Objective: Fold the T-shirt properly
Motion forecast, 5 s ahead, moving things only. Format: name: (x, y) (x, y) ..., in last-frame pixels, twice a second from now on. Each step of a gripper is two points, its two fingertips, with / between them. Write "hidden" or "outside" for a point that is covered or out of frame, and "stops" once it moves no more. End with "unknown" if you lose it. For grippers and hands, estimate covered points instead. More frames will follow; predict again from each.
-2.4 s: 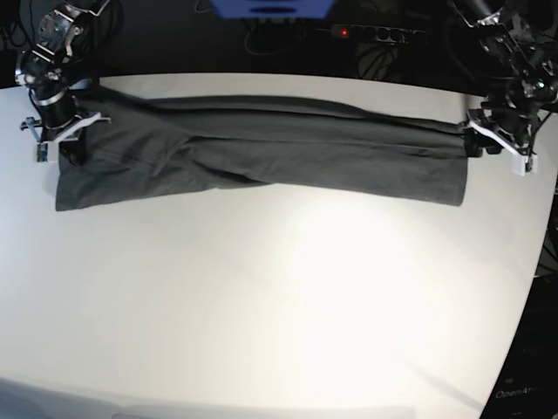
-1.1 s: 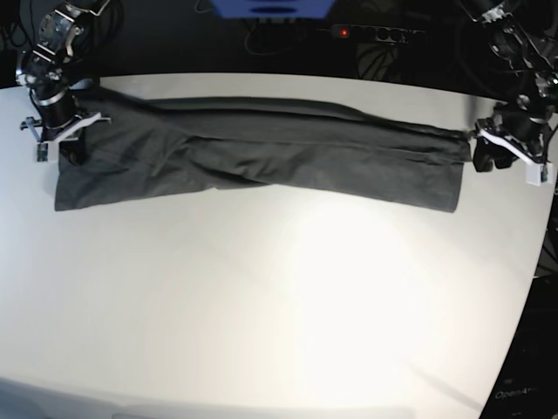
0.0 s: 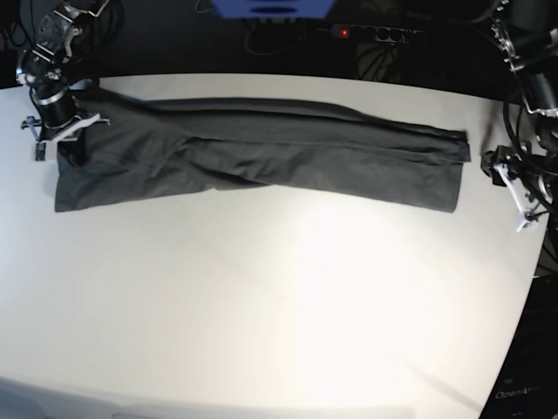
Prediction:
dark grey T-shirt: (242, 150) (242, 150) (242, 150) (242, 150) (242, 152) (242, 153) (238, 155) (233, 157) (237, 157) (241, 156) (248, 158)
robot's left gripper: (503, 171)/(484, 165) (493, 181)/(475, 176) (479, 186)/(462, 184) (456, 177)/(441, 176) (455, 174)/(445, 175) (453, 178)/(444, 177) (431, 186)/(429, 185) (401, 193)/(399, 193) (429, 188)/(427, 187) (453, 186)/(451, 184) (420, 190)/(418, 188)
robot's right gripper: (79, 158)/(78, 158) (82, 158)/(81, 158) (85, 158)/(84, 158) (85, 159)/(84, 158) (85, 160)/(84, 160) (86, 160)/(85, 160) (86, 160)/(85, 160) (90, 163)/(89, 163) (91, 165)/(90, 165) (102, 170)/(101, 170) (107, 175)/(106, 175)

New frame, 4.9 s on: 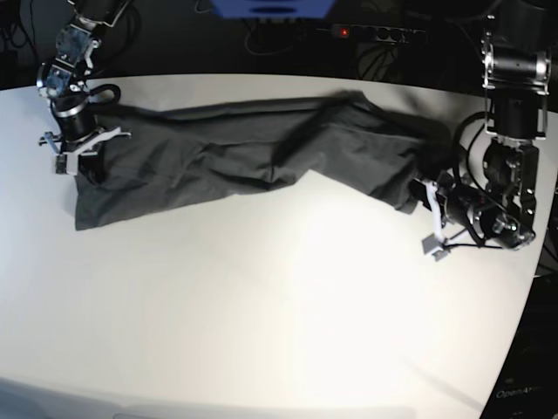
dark grey T-shirt: (244, 156) (266, 163) (248, 173) (228, 167) (240, 170) (251, 174) (258, 179) (246, 190) (235, 201) (220, 205) (195, 206)
robot's left gripper: (417, 189)/(414, 187) (460, 210)/(457, 208) (396, 236)/(394, 233) (318, 225)/(315, 223) (253, 200)/(250, 197) (335, 229)/(332, 226) (414, 237)/(411, 235) (460, 230)/(457, 229) (430, 234)/(428, 233) (352, 242)/(350, 241) (268, 244)/(266, 242)
robot's right gripper: (105, 173)/(104, 173) (111, 178)/(110, 178) (115, 180)/(114, 180) (116, 180)/(115, 180) (117, 180)/(115, 180) (123, 195)/(122, 195) (117, 202)/(115, 202) (87, 204)/(86, 204) (85, 203)/(84, 202) (88, 203)/(87, 203) (93, 204)/(92, 204)

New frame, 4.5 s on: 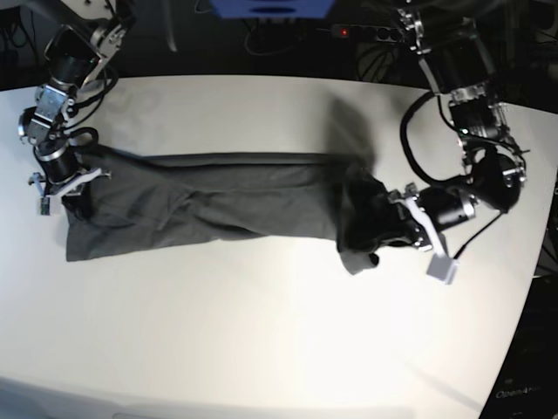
dark grey T-shirt: (220, 205) (195, 206) (192, 204) (191, 204) (191, 204) (190, 204) (190, 203) (189, 203) stops
robot's left gripper: (352, 242)/(350, 241) (268, 244)/(266, 242) (221, 230)/(219, 229) (197, 243)/(195, 242) (222, 230)/(220, 229) (235, 236)/(233, 236) (219, 228)/(217, 229) (200, 232)/(197, 234) (214, 217)/(211, 219) (208, 236)/(204, 237) (193, 229)/(190, 231)
robot's right gripper: (88, 203)/(87, 203) (93, 204)/(92, 204) (95, 205)/(94, 205) stops

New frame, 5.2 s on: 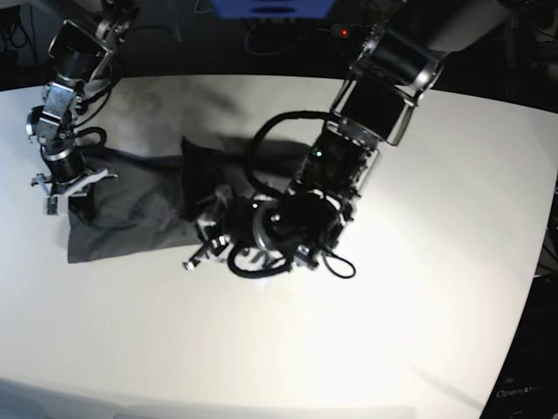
robot's left gripper: (193, 225)/(190, 227) (234, 209)/(227, 218) (205, 224)/(183, 250) (253, 222)/(248, 227) (259, 209)/(254, 213) (279, 217)/(273, 220) (278, 221)/(273, 223) (279, 218)/(273, 220) (293, 221)/(287, 222) stops
robot's right gripper: (99, 204)/(98, 204) (100, 203)/(99, 203) (101, 204)/(100, 204) (101, 205)/(100, 205) (100, 205)/(99, 205) (97, 204)/(95, 204) (70, 194)/(69, 194) (41, 203)/(40, 203) (31, 215)/(11, 213) (24, 203)/outside (63, 206)/(37, 198)

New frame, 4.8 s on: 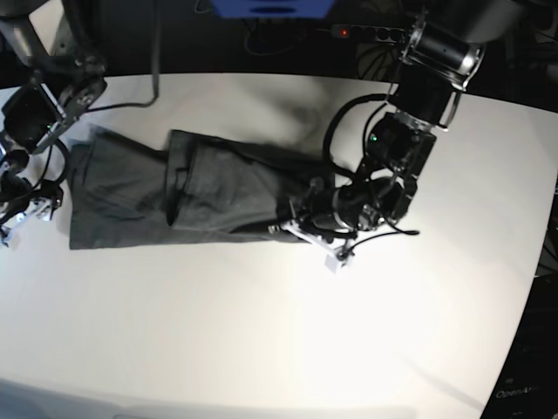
dark grey T-shirt: (195, 193) (196, 193) (196, 193) (196, 193) (203, 192) (206, 192) (205, 196) (199, 206) (195, 208) (200, 208) (212, 208)
robot's left gripper: (293, 221)/(287, 223) (295, 221)/(289, 223) (295, 221)/(289, 223) (295, 221)/(290, 223) (296, 222)/(290, 223) (310, 235)/(305, 237) (304, 238)/(299, 240) (308, 235)/(303, 237) (313, 215)/(308, 218) stops
robot's right gripper: (58, 201)/(31, 193) (75, 206)/(44, 197) (92, 216)/(62, 207) (98, 214)/(70, 201) (109, 213)/(94, 206) (105, 205)/(103, 205) (118, 217)/(115, 217) (101, 243)/(98, 243) (99, 241)/(96, 240) (102, 250)/(99, 250) (145, 242)/(142, 242)

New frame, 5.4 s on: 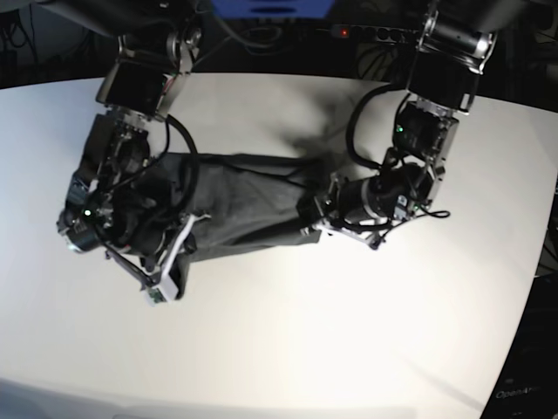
dark grey T-shirt: (221, 209) (228, 209) (235, 209) (250, 204) (255, 208) (261, 214) (265, 215) (276, 213) (279, 207) (279, 200) (279, 193)
robot's left gripper: (312, 217)/(307, 220) (303, 218)/(298, 221) (299, 221)/(294, 223) (337, 218)/(333, 221) (328, 217)/(323, 220) (326, 219)/(321, 222) (335, 215)/(331, 218) (372, 190)/(368, 194) (375, 185)/(370, 189) (372, 180)/(367, 182) (372, 145)/(367, 148)
robot's right gripper: (194, 244)/(191, 245) (214, 243)/(211, 244) (240, 236)/(237, 238) (257, 212)/(254, 214) (262, 216)/(260, 217) (306, 222)/(303, 224) (315, 229)/(313, 231) (334, 218)/(332, 219) (337, 216)/(329, 222) (353, 202)/(320, 220) (321, 215)/(308, 224)

